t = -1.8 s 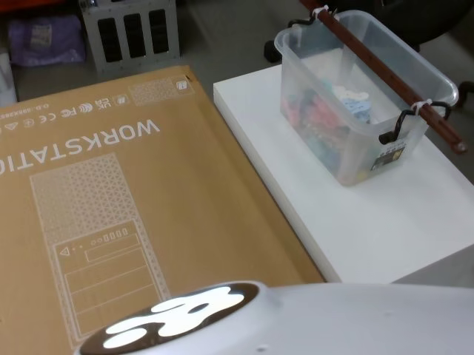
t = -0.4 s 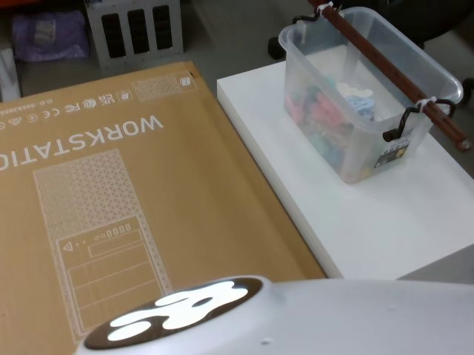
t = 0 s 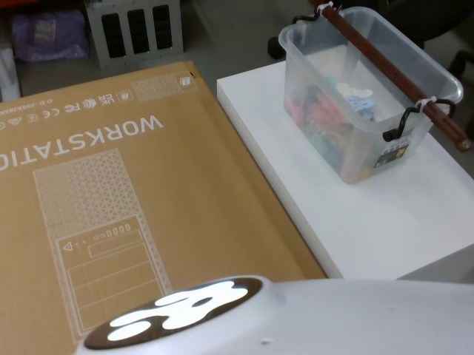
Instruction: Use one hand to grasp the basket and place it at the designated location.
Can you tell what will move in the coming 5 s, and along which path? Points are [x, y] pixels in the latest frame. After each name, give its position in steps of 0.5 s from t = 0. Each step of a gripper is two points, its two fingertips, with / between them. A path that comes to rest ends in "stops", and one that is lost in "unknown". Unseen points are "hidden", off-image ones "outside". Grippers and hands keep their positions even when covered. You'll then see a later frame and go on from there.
clear plastic basket with brown handle: [365, 96] [365, 96] [365, 96] [365, 96] [365, 96] [365, 96] [366, 96] [367, 91] [367, 78] [363, 56] [346, 39]
robot's right gripper: [404, 33]/outside [397, 47]/outside [387, 70]/[369, 23] [382, 86]/[362, 42] [378, 97]/[357, 56] [371, 90]/[358, 63] [367, 79]/[362, 69] [366, 76]/[361, 65] [366, 58]/[361, 47] [365, 38]/[361, 27] [350, 16]/[345, 4]

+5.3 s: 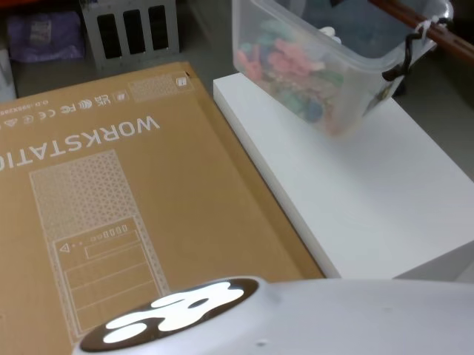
clear plastic basket with brown handle: [331, 35] [296, 40] [256, 50] [203, 85] [171, 142] [163, 184] [155, 206] [154, 219] [162, 228] [169, 236] [169, 236]
robot's right gripper: [336, 8]/outside outside [276, 8]/outside [215, 55]/[202, 45] [183, 124]/[169, 120] [180, 168]/[166, 167] [165, 192]/[152, 191] [159, 208]/[146, 208] [168, 224]/[155, 224] [179, 224]/[151, 224] [188, 210]/[135, 205]

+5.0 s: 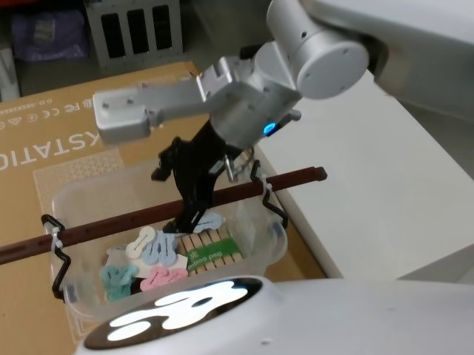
clear plastic basket with brown handle: [169, 236] [169, 236] [169, 236] [169, 236] [169, 236] [169, 236] [169, 236] [169, 235] [169, 230] [169, 224] [163, 199]
robot's right gripper: [187, 212]/[137, 208] [183, 179]/[127, 163] [181, 153]/[124, 127] [178, 157]/[121, 132] [184, 197]/[127, 187] [189, 214]/[134, 211] [195, 220]/[142, 219] [191, 221]/[152, 220] [179, 218]/[164, 218] [175, 210]/[162, 209] [168, 182]/[155, 178]

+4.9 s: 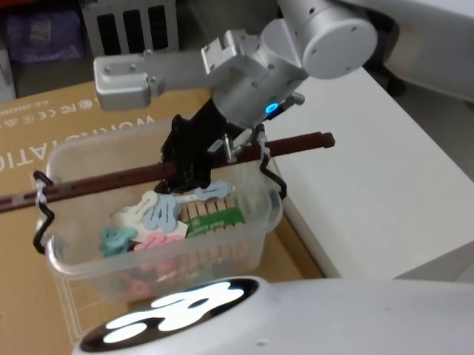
clear plastic basket with brown handle: [164, 206] [162, 177] [183, 123] [217, 61] [278, 35] [318, 24] [353, 26] [377, 42] [376, 60] [371, 77] [365, 95]
robot's right gripper: [169, 188]/[155, 185] [168, 165]/[154, 161] [187, 77]/[175, 66] [234, 17]/[224, 2] outside outside outside [374, 13]/[369, 0] [375, 24]/[371, 11] [368, 55]/[364, 43] [361, 71]/[356, 60]

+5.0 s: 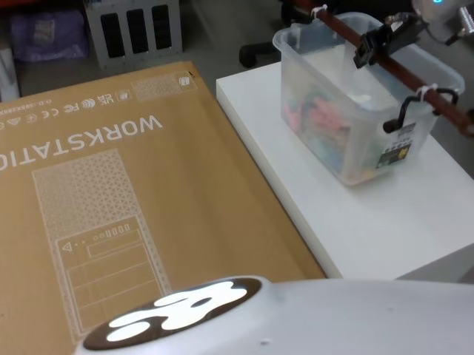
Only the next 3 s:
robot's right gripper: [361, 71]/[356, 60] [363, 76]/[356, 61] [367, 76]/[352, 40] [370, 74]/[352, 29] [382, 36]/outside [385, 26]/outside [385, 28]/outside

